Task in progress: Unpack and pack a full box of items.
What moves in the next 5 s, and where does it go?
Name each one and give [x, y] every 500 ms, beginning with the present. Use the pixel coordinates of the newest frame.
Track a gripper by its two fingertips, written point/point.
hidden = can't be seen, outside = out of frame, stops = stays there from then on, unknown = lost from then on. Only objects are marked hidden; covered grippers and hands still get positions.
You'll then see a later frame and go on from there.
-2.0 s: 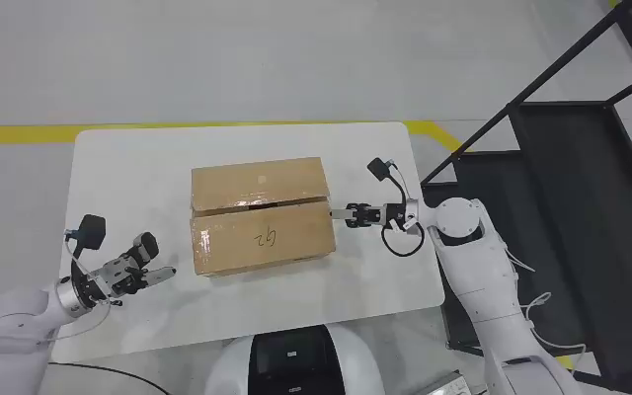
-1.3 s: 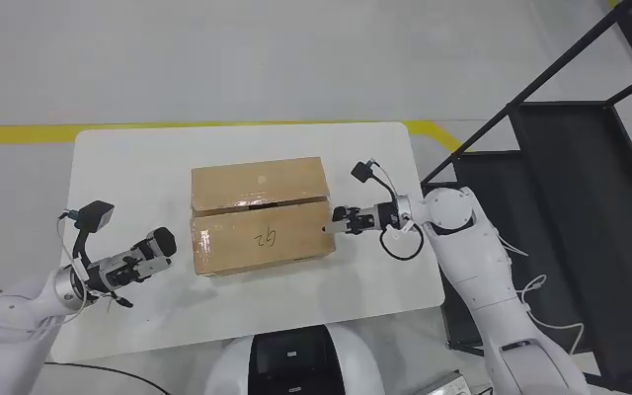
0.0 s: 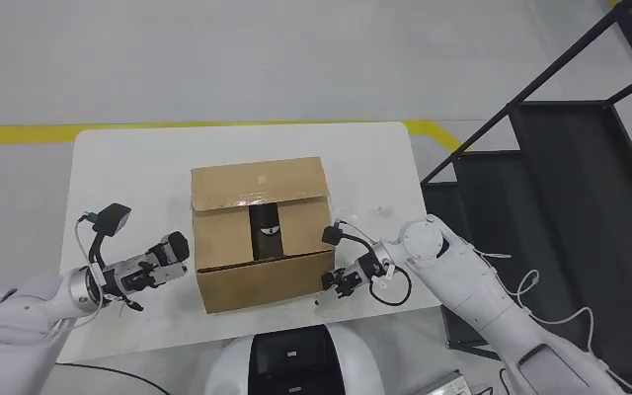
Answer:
robot's left gripper: [191, 241]/[182, 272] [200, 227]/[195, 246] [204, 209]/[197, 211] [211, 170]/[196, 182] [227, 195]/[218, 206] [216, 222]/[204, 228] [219, 176]/[193, 173] [218, 131]/[209, 119] [214, 147]/[222, 126] [196, 140]/[191, 126] [174, 184]/[154, 189]
robot's right gripper: [317, 304]/[327, 286] [314, 320]/[318, 297] [326, 338]/[316, 309] [332, 326]/[321, 301] [343, 322]/[329, 301] [342, 325]/[327, 304] [344, 319]/[329, 299] [349, 311]/[333, 293] [352, 311]/[336, 293] [352, 302]/[335, 284] [294, 252]/[302, 244]

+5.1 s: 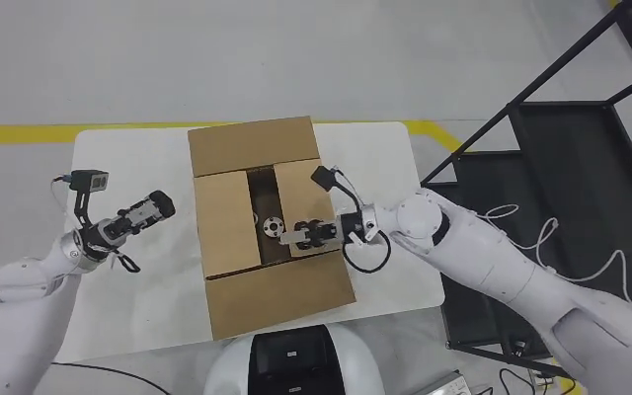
silver ring: [249, 219] [249, 219] [249, 219] [249, 219] [255, 212] stops
robot's left gripper: [174, 198]/[153, 207] [174, 229]/[151, 252] [141, 217]/[102, 243] [133, 217]/[80, 250] [149, 224]/[125, 244] [152, 219]/[125, 241] [160, 217]/[141, 244] [189, 212]/[207, 213] [187, 195]/[199, 207] [229, 184]/[253, 211] [270, 179]/[292, 190]
robot's right gripper: [280, 240]/[296, 237] [243, 235]/[270, 235] [212, 273]/[227, 261] [170, 303]/[193, 282] [176, 270]/[196, 259] [193, 279]/[204, 261] [259, 263]/[253, 243] [341, 252]/[320, 232] [345, 256]/[325, 237] [378, 242]/[355, 229] [394, 232]/[370, 226]

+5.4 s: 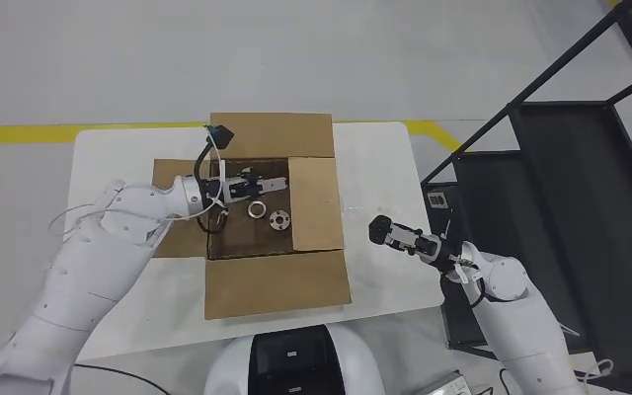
cardboard box: [267, 215] [267, 215] [270, 212] [273, 212] [275, 211] [275, 211] [275, 211] [278, 211] stops
robot's left gripper: [263, 179]/[286, 183] [294, 182]/[321, 178] [316, 177]/[335, 173] [358, 180]/[376, 184] [363, 180]/[385, 182] [310, 164]/[317, 175] [242, 196]/[247, 225] [204, 183]/[195, 199] stops
robot's right gripper: [394, 232]/[369, 226] [394, 232]/[369, 226] [394, 232]/[369, 226] [396, 241]/[367, 232] [390, 220]/[372, 221] [363, 204]/[365, 212] [354, 200]/[359, 209] [300, 228]/[326, 208] [275, 227]/[315, 194] [282, 207]/[326, 185] [286, 209]/[329, 190]

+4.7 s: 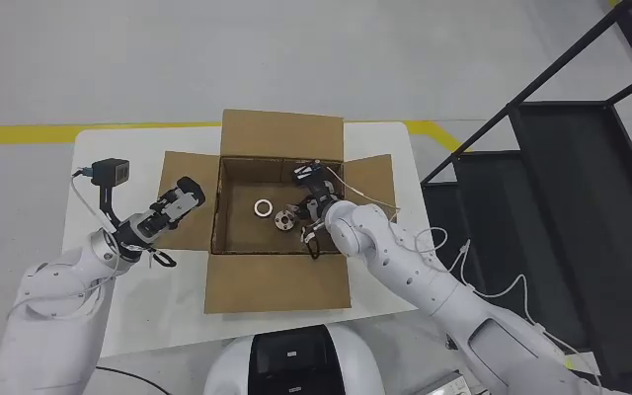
round metal flange with holes: [284, 220] [283, 222] [278, 225] [280, 230] stops
hollow metal cylinder: [309, 207] [305, 209] [299, 211] [291, 209] [288, 211] [298, 203] [307, 203] [308, 206] [306, 210] [303, 214] [304, 215]
robot's right gripper: [284, 209]/[328, 188] [290, 205]/[323, 191] [282, 209]/[301, 199] [270, 210]/[289, 198] [276, 208]/[296, 195] [284, 191]/[303, 180] [300, 198]/[319, 188] [293, 201]/[311, 190] [295, 206]/[312, 195] [286, 213]/[317, 193] [284, 221]/[326, 195]

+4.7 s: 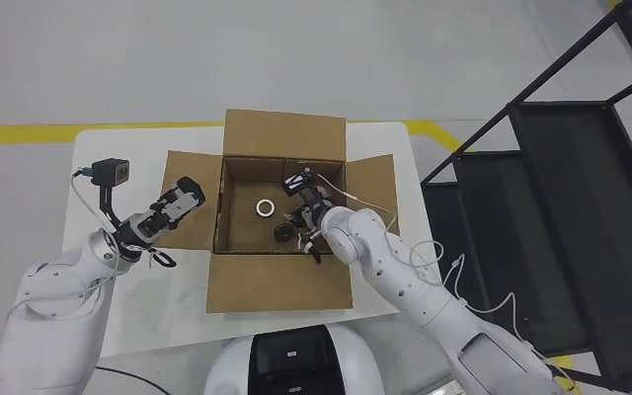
hollow metal cylinder: [302, 215] [305, 214] [303, 211] [321, 196] [368, 164] [411, 140] [433, 155] [426, 184] [416, 206] stops
robot's right gripper: [279, 218]/[321, 192] [285, 221]/[327, 195] [293, 211]/[311, 200] [281, 210]/[300, 198] [303, 177]/[322, 169] [430, 125]/[436, 132] [442, 144]/[452, 153] [425, 174]/[439, 184] [411, 198]/[429, 203] [406, 195]/[430, 201] [392, 185]/[433, 196]

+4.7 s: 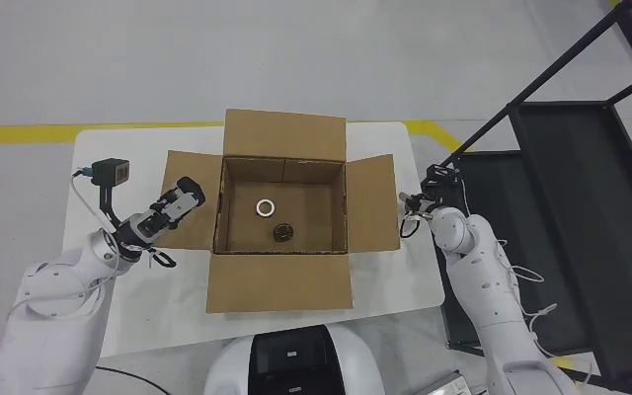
robot's right gripper: [397, 193]/[434, 203] [398, 174]/[438, 186] [368, 166]/[413, 161] [300, 213]/[343, 188] [289, 219]/[332, 191] [289, 219]/[332, 191] [289, 219]/[332, 191] [287, 226]/[328, 196] [275, 234]/[306, 197] [282, 228]/[290, 216] [272, 241]/[296, 204]

